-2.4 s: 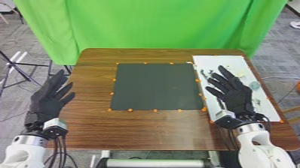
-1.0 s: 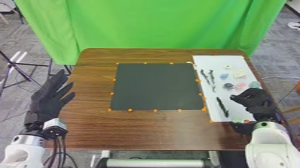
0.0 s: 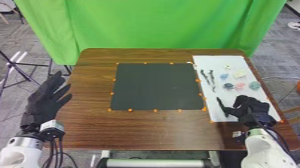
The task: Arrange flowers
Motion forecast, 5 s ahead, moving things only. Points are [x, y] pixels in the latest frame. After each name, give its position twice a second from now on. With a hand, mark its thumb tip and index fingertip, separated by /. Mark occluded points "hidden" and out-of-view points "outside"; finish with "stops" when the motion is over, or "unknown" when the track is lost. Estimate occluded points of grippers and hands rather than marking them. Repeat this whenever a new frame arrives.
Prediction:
narrow dark green leafy sprig: [223, 107] [222, 107] [222, 107] [220, 106] [219, 105] [208, 95] [171, 93] [139, 95] [133, 99] [131, 100] [130, 100]
left black-gloved robot hand: [71, 96]/[70, 85] [71, 96]/[70, 85] [72, 96]/[70, 84] [72, 96]/[71, 85] [73, 96]/[72, 85] [63, 98]/[62, 86] [57, 98]/[56, 86] [55, 97]/[52, 86] [60, 97]/[58, 85] [61, 97]/[61, 85] [62, 97]/[61, 86]
right black-gloved robot hand: [224, 109]/[234, 106] [219, 114]/[230, 110] [220, 116]/[227, 112] [217, 113]/[224, 110] [218, 112]/[223, 108] [205, 102]/[210, 99] [168, 99]/[173, 95] [136, 101]/[140, 97] [131, 105]/[135, 101] [130, 106]/[133, 102] [127, 103]/[132, 99]

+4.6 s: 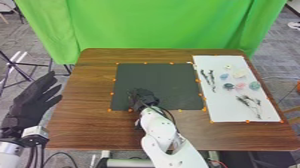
bushy light green sprig: [250, 105] [250, 105] [250, 105] hidden [250, 105] [250, 105] [251, 102] [251, 99] [252, 97] [227, 77] [180, 85]
left black-gloved robot hand: [61, 97]/[61, 85] [62, 97]/[61, 86] [57, 100]/[56, 90] [55, 103]/[53, 92] [53, 103]/[52, 92] [53, 104]/[52, 93] [53, 104]/[52, 93] [54, 104]/[53, 94] [54, 105]/[53, 94] [54, 105]/[53, 94] [56, 104]/[56, 93]
right black-gloved robot hand: [130, 106]/[133, 102] [126, 103]/[131, 98] [140, 95]/[149, 89] [227, 73]/[240, 67] [247, 99]/[265, 94] [251, 110]/[268, 105] [249, 109]/[263, 104] [248, 108]/[258, 103] [247, 106]/[254, 102] [223, 89]/[228, 84] [177, 95]/[182, 91]

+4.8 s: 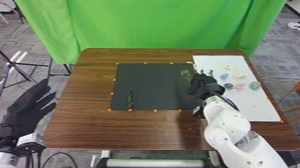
bushy light green sprig: [190, 80] [165, 92] [156, 94] [153, 96] stops
right black-gloved robot hand: [187, 91]/[192, 87] [162, 101]/[166, 97] [154, 103]/[158, 98] [152, 105]/[156, 100] [147, 103]/[156, 96] [171, 93]/[181, 86] [194, 82]/[206, 77] [204, 87]/[214, 82] [206, 88]/[214, 84] stops

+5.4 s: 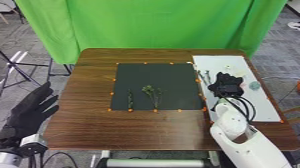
forked dark green sprig: [206, 80] [206, 80] [206, 80] [204, 80] [197, 83] [190, 85] [183, 92] [180, 95] stops
right black-gloved robot hand: [208, 88]/[217, 83] [201, 87]/[212, 82] [204, 86]/[210, 82] [203, 86]/[207, 82] [197, 88]/[201, 84] [191, 91]/[195, 86] [182, 100]/[186, 95] [176, 103]/[181, 98] [172, 102]/[182, 96] [178, 104]/[187, 96] [196, 98]/[204, 91]

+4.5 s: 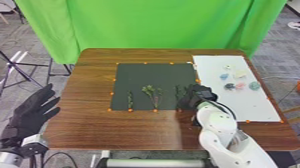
dark blue flower: [229, 86] hidden hidden hidden [169, 69] hidden hidden hidden hidden [118, 102] [118, 102]
left black-gloved robot hand: [60, 109]/[60, 98] [60, 109]/[60, 98] [60, 109]/[60, 98] [58, 109]/[58, 98] [55, 104]/[55, 94] [55, 99]/[55, 89] [59, 96]/[59, 85] [62, 95]/[62, 84] [62, 95]/[62, 84] [58, 98]/[58, 87] [54, 104]/[54, 93]
right black-gloved robot hand: [178, 104]/[187, 96] [196, 98]/[204, 91] [214, 92]/[221, 86] [220, 89]/[226, 84] [190, 78]/[192, 72] [147, 80]/[146, 73] [112, 97]/[111, 90] [113, 98]/[110, 91] [113, 100]/[112, 92] [125, 98]/[124, 83] [180, 77]/[183, 62]

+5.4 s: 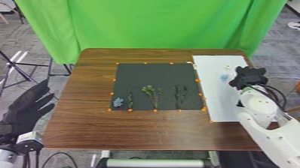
left black-gloved robot hand: [54, 105]/[53, 94] [54, 105]/[53, 94] [55, 105]/[54, 94] [56, 105]/[56, 94] [58, 105]/[58, 94] [61, 102]/[61, 91] [61, 101]/[61, 91] [62, 101]/[62, 91] [61, 102]/[61, 91] [57, 107]/[57, 96] [57, 108]/[57, 97]
right black-gloved robot hand: [229, 84]/[237, 74] [233, 87]/[239, 80] [216, 84]/[220, 77] [172, 77]/[173, 71] [128, 71]/[126, 64] [128, 78]/[126, 70] [130, 81]/[128, 73] [129, 85]/[128, 73] [127, 87]/[127, 71] [180, 64]/[185, 51] [237, 77]/[246, 67]

